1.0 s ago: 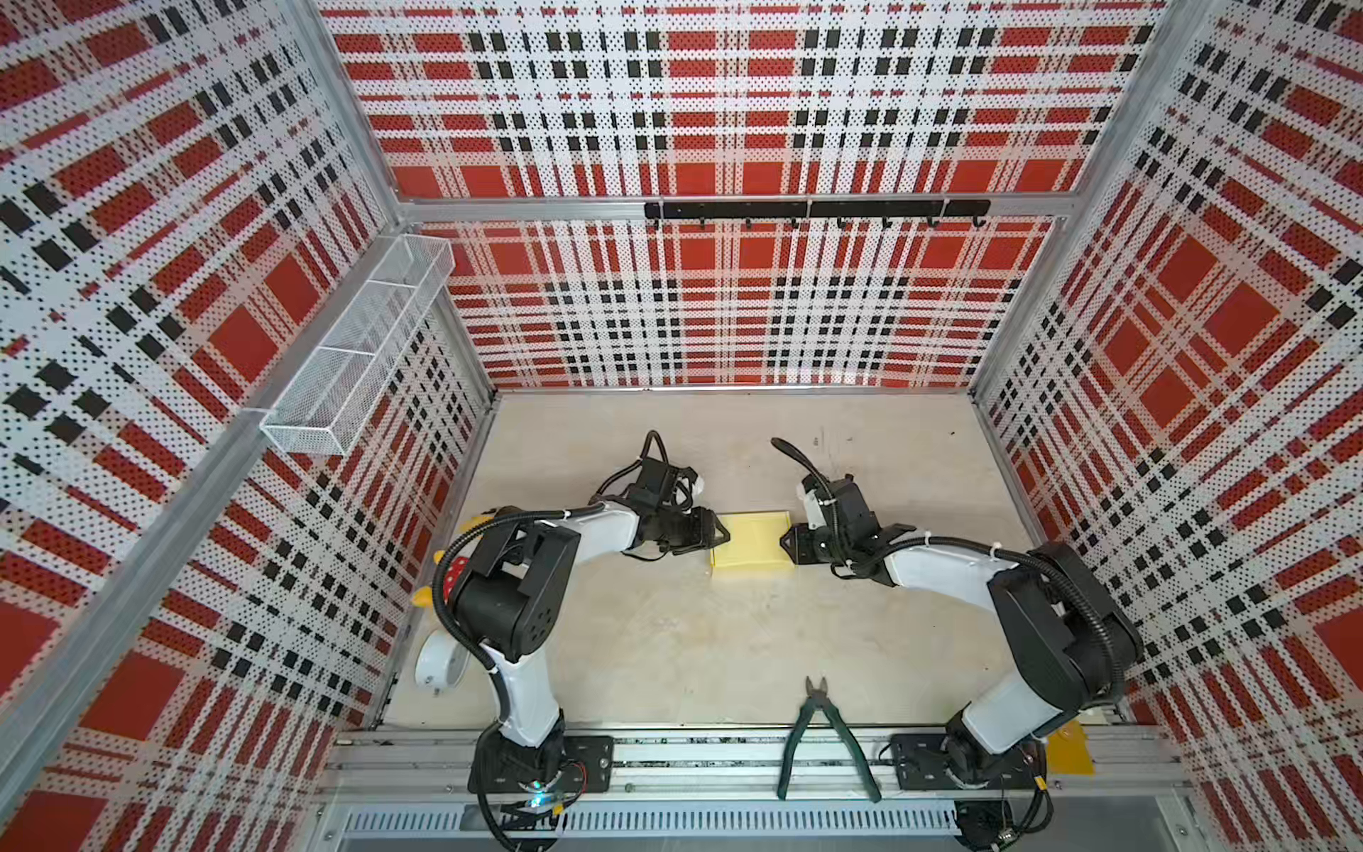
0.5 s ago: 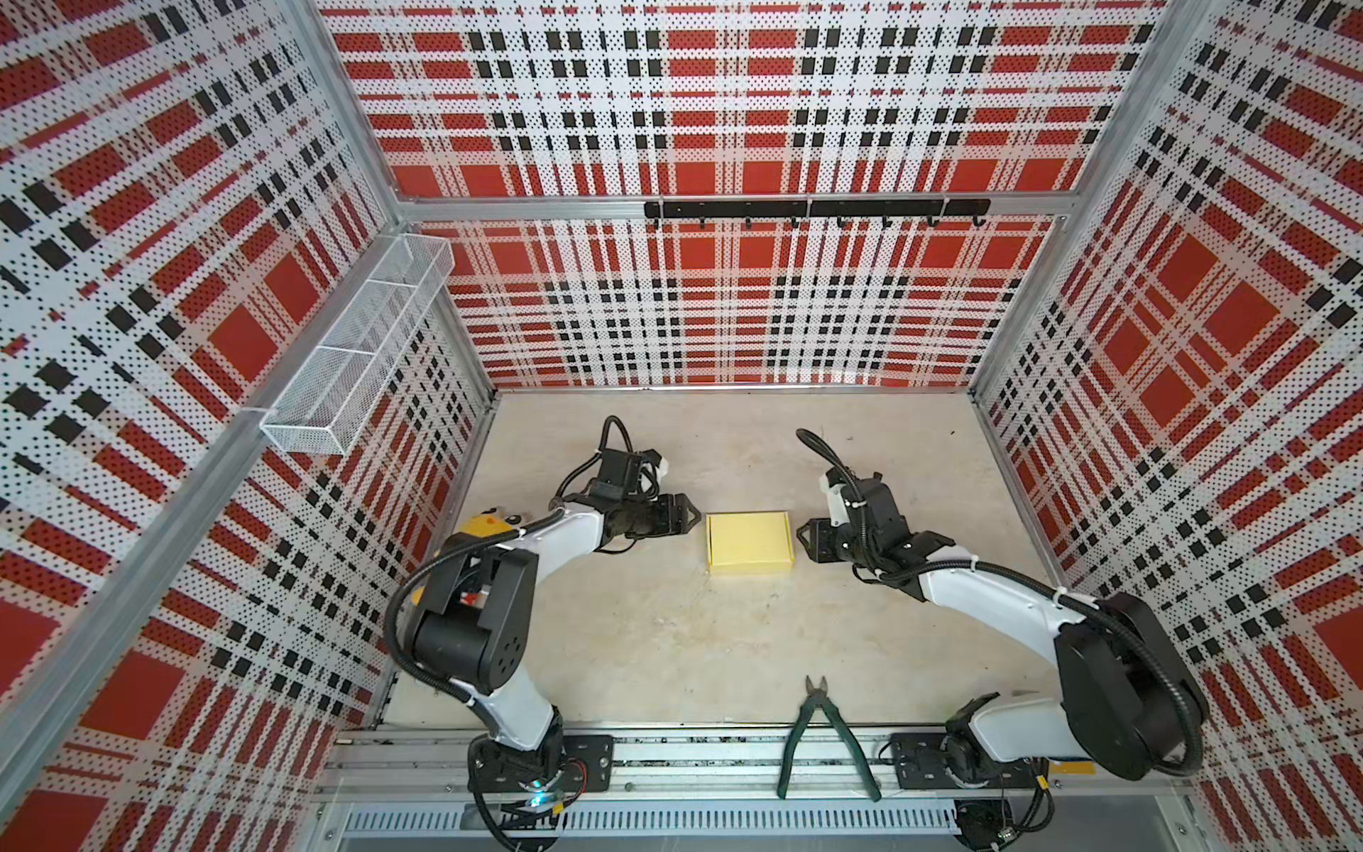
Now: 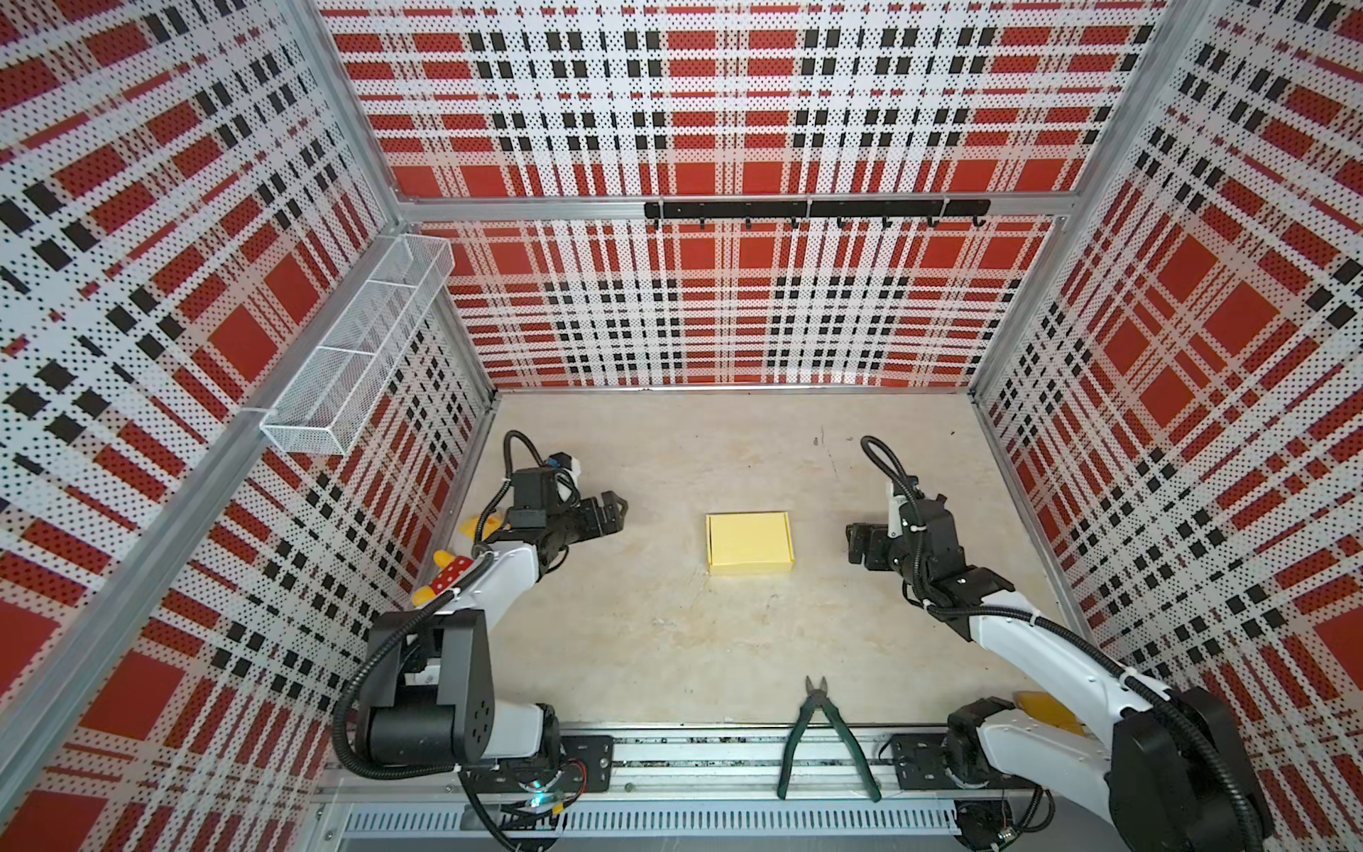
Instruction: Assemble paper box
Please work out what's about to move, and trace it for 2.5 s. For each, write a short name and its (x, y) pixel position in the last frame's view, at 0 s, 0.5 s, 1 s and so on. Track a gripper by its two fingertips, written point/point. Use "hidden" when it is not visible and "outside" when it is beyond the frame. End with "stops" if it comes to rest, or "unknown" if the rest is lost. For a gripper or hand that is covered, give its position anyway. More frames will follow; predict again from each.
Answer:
robot's left gripper: (583, 516)/(626, 506) (546, 492)/(594, 490) (552, 497)/(598, 501) (565, 489)/(610, 496) stops
robot's right gripper: (849, 528)/(895, 530) (885, 513)/(940, 512) (892, 512)/(946, 506) (894, 497)/(947, 496) stops

